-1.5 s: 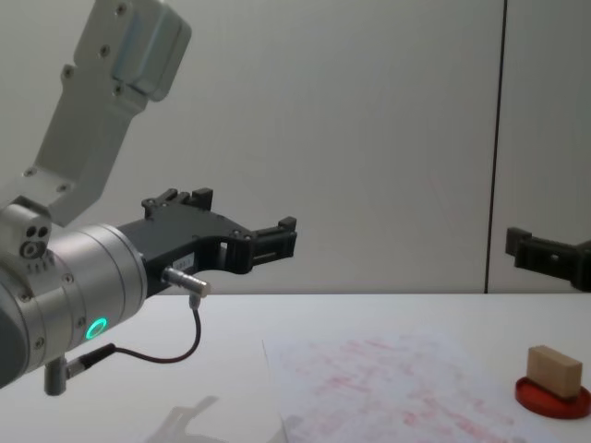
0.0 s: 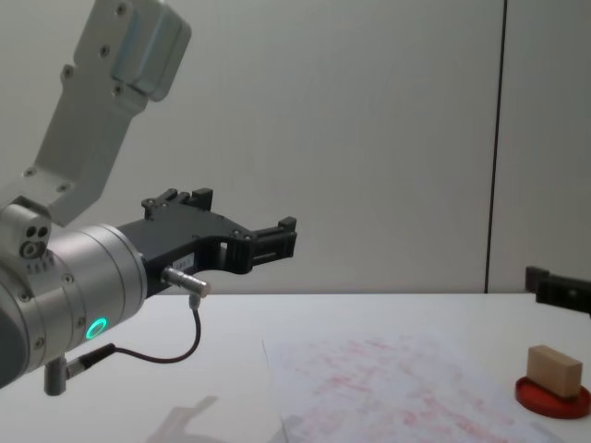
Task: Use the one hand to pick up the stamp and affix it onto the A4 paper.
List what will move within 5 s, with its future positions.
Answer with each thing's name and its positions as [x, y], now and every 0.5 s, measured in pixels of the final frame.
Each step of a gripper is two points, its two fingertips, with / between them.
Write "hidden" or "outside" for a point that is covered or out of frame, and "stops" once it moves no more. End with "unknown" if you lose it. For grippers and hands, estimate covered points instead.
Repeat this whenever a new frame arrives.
wooden block stamp: [554, 372] [554, 372] [554, 372] [554, 372] [555, 372] [540, 359] [477, 326] [430, 347] [415, 388] [409, 418] [411, 423]
right gripper: [533, 279]/[589, 261] [531, 318]/[589, 300] [526, 350]/[589, 331] [525, 366]/[588, 353] [535, 370]/[568, 362] [530, 356]/[555, 350] [468, 321]/[493, 315] [419, 344]/[445, 335] [403, 384]/[429, 375] [397, 414]/[423, 405] [399, 421]/[425, 411]

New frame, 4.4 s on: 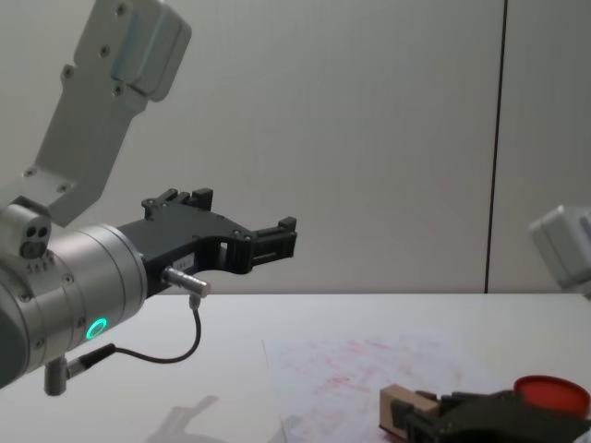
wooden block stamp: [409, 416] [411, 424] [413, 422] [454, 346] [503, 306] [538, 330] [551, 350] [552, 363] [551, 372] stops
right gripper: [397, 413]/[423, 403] [399, 422]/[425, 412] [402, 420]/[428, 411] [444, 343]/[470, 336] [492, 302]/[518, 296] [528, 327]/[554, 321] [539, 346]/[565, 341] [534, 364]/[569, 355] [524, 368]/[571, 355] [503, 314]/[565, 296] [492, 278]/[565, 257]

